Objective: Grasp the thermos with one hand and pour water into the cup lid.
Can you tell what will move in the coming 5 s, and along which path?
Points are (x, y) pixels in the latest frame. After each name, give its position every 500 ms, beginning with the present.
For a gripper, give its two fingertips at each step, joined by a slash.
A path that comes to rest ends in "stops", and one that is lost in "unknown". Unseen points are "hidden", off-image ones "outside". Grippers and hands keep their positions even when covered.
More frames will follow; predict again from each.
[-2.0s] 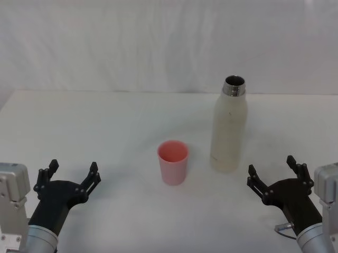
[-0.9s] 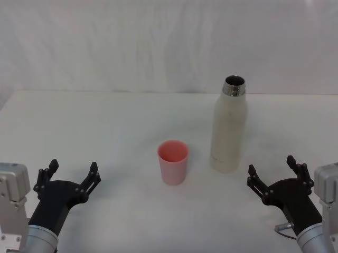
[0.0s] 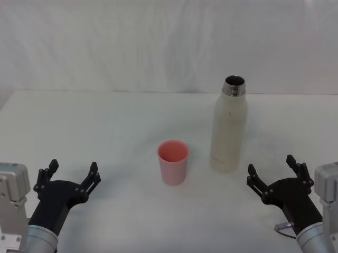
robot's right gripper: (253, 166)/(289, 159) (251, 163)/(287, 155) (243, 157)/(277, 148) (238, 149)/(271, 140) (230, 147)/(261, 138) (223, 143)/(254, 133) (221, 137)/(252, 128) (222, 133)/(252, 125) (219, 131)/(250, 123) (218, 130)/(249, 122) (218, 129)/(249, 121)

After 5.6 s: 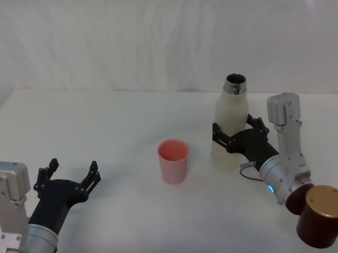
cream thermos bottle: (230, 124) (231, 124) (231, 124) (232, 124) (232, 124) (234, 122) (243, 114) (252, 113) (246, 111) (240, 113) (234, 115)
robot's right gripper: (216, 126)/(247, 118) (216, 126)/(246, 118) (216, 124)/(246, 117) (216, 125)/(245, 117) (216, 125)/(245, 117) (219, 123)/(248, 116) (228, 116)/(259, 107) (234, 117)/(266, 103) (229, 121)/(259, 103) (226, 126)/(253, 104) (222, 130)/(246, 105)

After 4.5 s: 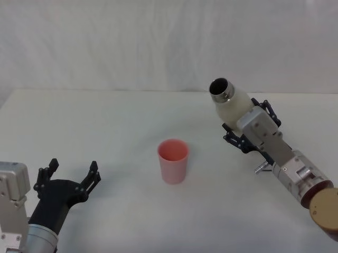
cream thermos bottle: (240, 113) (234, 115) (232, 119) (230, 122) (229, 124) (228, 126) stops
robot's right gripper: (226, 126)/(253, 104) (222, 130)/(246, 105) (220, 135)/(238, 107) (218, 137)/(234, 109) (217, 139)/(231, 111) (218, 141)/(228, 112) (218, 141)/(226, 112) (219, 142)/(226, 113) (218, 142)/(224, 113) stops

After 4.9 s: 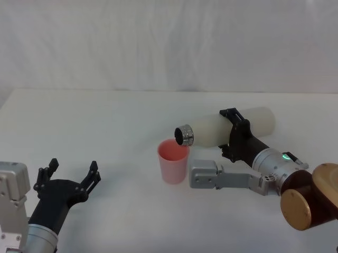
cream thermos bottle: (227, 127) (228, 125) (229, 123) stops

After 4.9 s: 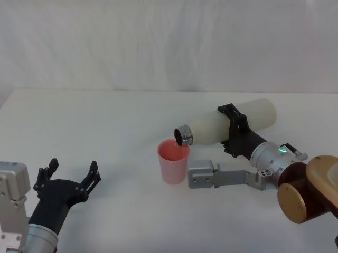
cream thermos bottle: (228, 122) (228, 121) (238, 113) (245, 107) (247, 108) (245, 110) (239, 116) (234, 122) (230, 126) stops
robot's right gripper: (220, 140)/(221, 111) (220, 139)/(222, 109) (222, 128)/(235, 99) (233, 119)/(255, 92) (239, 112)/(268, 93) (229, 118)/(260, 103) (222, 120)/(252, 108) (218, 124)/(247, 113) (215, 128)/(243, 118) (215, 129)/(243, 120) (216, 129)/(244, 121)

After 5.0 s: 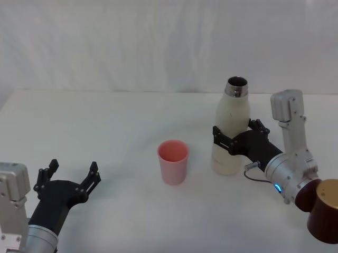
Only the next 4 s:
robot's right gripper: (216, 129)/(244, 121) (216, 130)/(245, 121) (215, 130)/(245, 121) (217, 131)/(246, 123) (224, 135)/(254, 127) (225, 146)/(255, 136) (218, 161)/(248, 149) (208, 165)/(238, 153) (209, 165)/(239, 153)

